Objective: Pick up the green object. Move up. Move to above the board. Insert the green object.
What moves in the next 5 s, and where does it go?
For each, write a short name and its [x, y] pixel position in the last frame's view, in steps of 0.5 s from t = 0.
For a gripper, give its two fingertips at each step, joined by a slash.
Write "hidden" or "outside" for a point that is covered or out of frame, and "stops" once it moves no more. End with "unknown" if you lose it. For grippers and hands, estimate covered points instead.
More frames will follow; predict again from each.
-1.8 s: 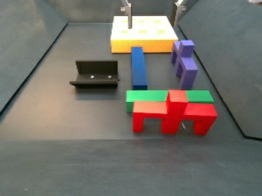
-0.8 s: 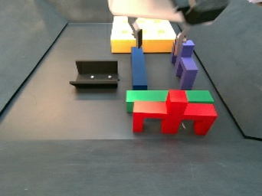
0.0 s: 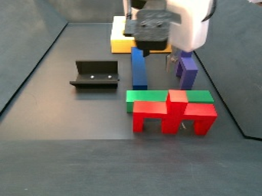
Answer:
gripper: [146, 55]/[167, 69] [152, 59]/[163, 76] [173, 68]/[184, 88] [180, 74]/[191, 96] [175, 77]/[185, 99] [175, 80]/[184, 102] [174, 79]/[182, 101] [174, 83]/[182, 105] [174, 87]/[181, 108] [172, 88]/[180, 110] [175, 92]/[178, 102]

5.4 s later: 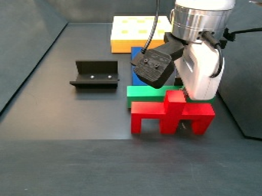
green bar: [170, 96] [169, 96] [173, 77] [179, 49] [192, 1] hidden hidden hidden hidden hidden hidden
gripper: [176, 90]/[180, 100] [175, 90]/[178, 100] [177, 80]/[181, 89] [188, 42]/[193, 50] outside outside outside outside outside outside outside

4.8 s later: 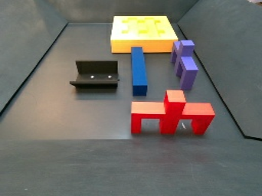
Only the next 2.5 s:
green bar: hidden hidden [152, 5] [152, 13] [153, 22] [153, 25]
gripper: outside outside outside [144, 9]/[153, 9] [146, 19]/[155, 19] [146, 20]/[155, 20]

